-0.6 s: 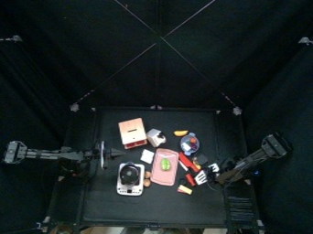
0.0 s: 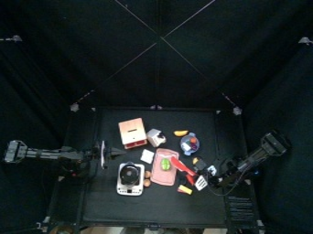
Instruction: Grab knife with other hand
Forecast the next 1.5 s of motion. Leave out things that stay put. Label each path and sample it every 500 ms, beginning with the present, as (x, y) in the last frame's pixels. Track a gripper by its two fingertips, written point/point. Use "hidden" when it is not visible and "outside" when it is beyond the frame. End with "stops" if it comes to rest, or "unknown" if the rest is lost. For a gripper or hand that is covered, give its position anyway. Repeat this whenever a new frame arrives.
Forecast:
red plastic knife: (183, 167) (171, 159) (167, 158) (163, 156)
robot's left gripper: (125, 153)/(125, 154) (136, 150)/(137, 157) (142, 148)/(144, 154) (146, 147)/(148, 151)
robot's right gripper: (191, 178)/(195, 173) (182, 168)/(185, 162) (177, 165)/(180, 159) (174, 165)/(177, 159)

